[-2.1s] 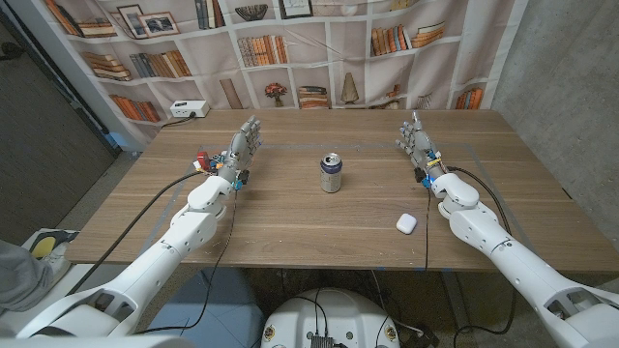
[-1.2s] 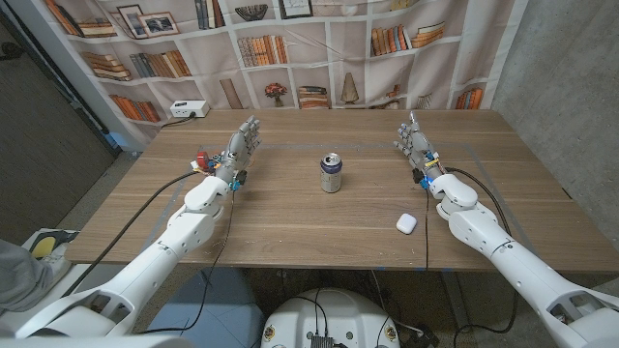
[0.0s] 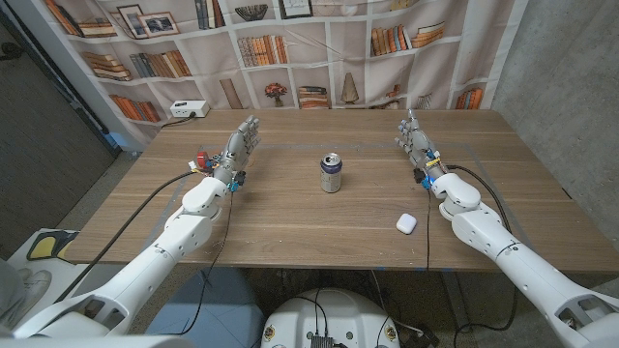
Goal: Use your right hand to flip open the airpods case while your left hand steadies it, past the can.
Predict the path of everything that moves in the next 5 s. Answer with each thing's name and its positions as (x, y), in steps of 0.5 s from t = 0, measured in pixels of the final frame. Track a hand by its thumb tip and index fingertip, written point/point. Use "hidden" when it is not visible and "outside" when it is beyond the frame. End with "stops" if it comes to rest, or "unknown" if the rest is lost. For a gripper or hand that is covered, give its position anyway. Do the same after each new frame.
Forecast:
right robot hand: (410, 109)/(402, 120) (410, 108)/(404, 118) (408, 108)/(404, 117) (405, 112)/(404, 120) (403, 115)/(403, 124) (402, 118)/(405, 127) (402, 121)/(409, 124) (401, 127)/(412, 125) (401, 133)/(414, 129) (402, 139)/(415, 132) (402, 144)/(415, 136)

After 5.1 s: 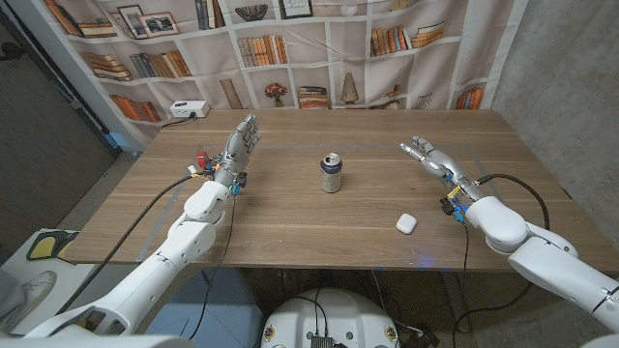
right robot hand: (401, 145)/(415, 137) (400, 151)/(415, 141) (398, 156)/(414, 145) (396, 162)/(415, 147) (397, 167)/(416, 149) (400, 169)/(419, 149) (402, 172)/(422, 150) (401, 177)/(422, 153) (400, 182)/(420, 156) (398, 188)/(418, 160) (397, 194)/(417, 162)

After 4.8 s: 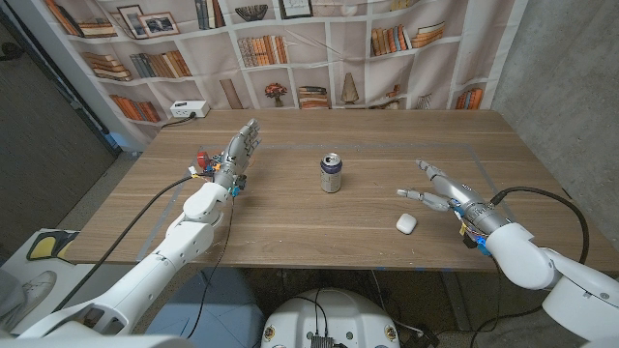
right robot hand: (398, 191)/(418, 161) (396, 197)/(415, 163) (396, 201)/(414, 165) (396, 204)/(414, 168) (396, 208)/(415, 172) (397, 212)/(414, 175) (397, 216)/(413, 179) (397, 220)/(413, 182) (396, 224)/(412, 186) (396, 227)/(411, 188) (395, 230)/(411, 189)

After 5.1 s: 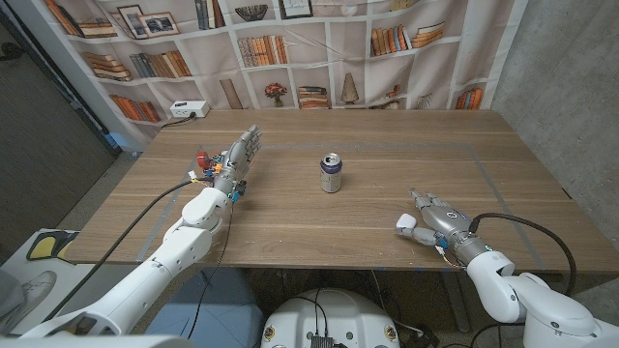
robot's right hand: (403, 218) (403, 221) (403, 223) (403, 223) (403, 225) (404, 226) (404, 228) (406, 229) (409, 231) (410, 229) (410, 217)

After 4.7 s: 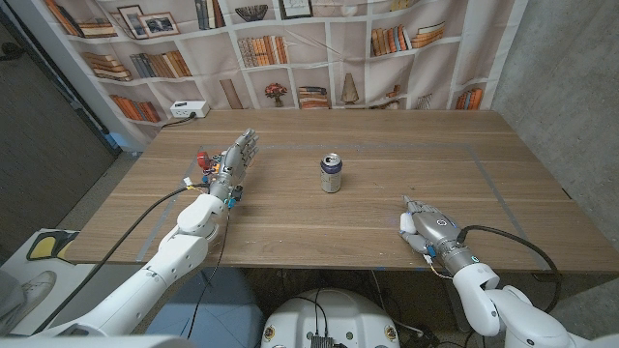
white AirPods case: (407, 223) (409, 211) (408, 197) (405, 182) (401, 167) (397, 153) (388, 143) (379, 131) (373, 122) (370, 117) (368, 113)
left robot hand: (250, 129)/(254, 132) (251, 126)/(255, 130) (253, 124)/(258, 127) (259, 120)/(265, 122) (264, 116)/(270, 117) (266, 113)/(274, 113) (268, 112)/(278, 111) (274, 111)/(281, 108) (277, 108)/(284, 103) (286, 108)/(288, 102) (296, 109)/(292, 101)
right robot hand: (399, 232)/(404, 196) (402, 221)/(406, 180) (400, 207)/(406, 163) (396, 191)/(406, 147) (392, 176)/(407, 132) (388, 161)/(406, 120) (380, 150)/(398, 111) (373, 138)/(390, 101) (368, 127)/(385, 95) (366, 119)/(383, 92) (365, 112)/(381, 91)

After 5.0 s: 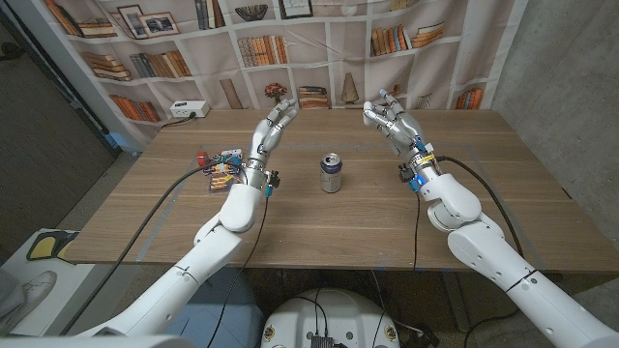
white AirPods case: (368, 113) (366, 110) (362, 108) (359, 109) (356, 110) (351, 112) (349, 114) (348, 116) stops
left robot hand: (296, 109)/(292, 101) (305, 116)/(297, 98) (317, 119)/(303, 93) (325, 119)/(308, 90) (330, 120)/(312, 91) (335, 121)/(318, 92) (340, 126)/(322, 97) (344, 129)/(327, 100) (348, 133)/(331, 104) (348, 134)/(335, 107) (347, 134)/(341, 110)
right robot hand: (365, 112)/(381, 91) (362, 107)/(378, 89) (358, 103)/(375, 90) (356, 102)/(373, 91) (353, 102)/(369, 93) (349, 105)/(365, 95) (347, 107)/(363, 96) (346, 109)/(362, 98) stops

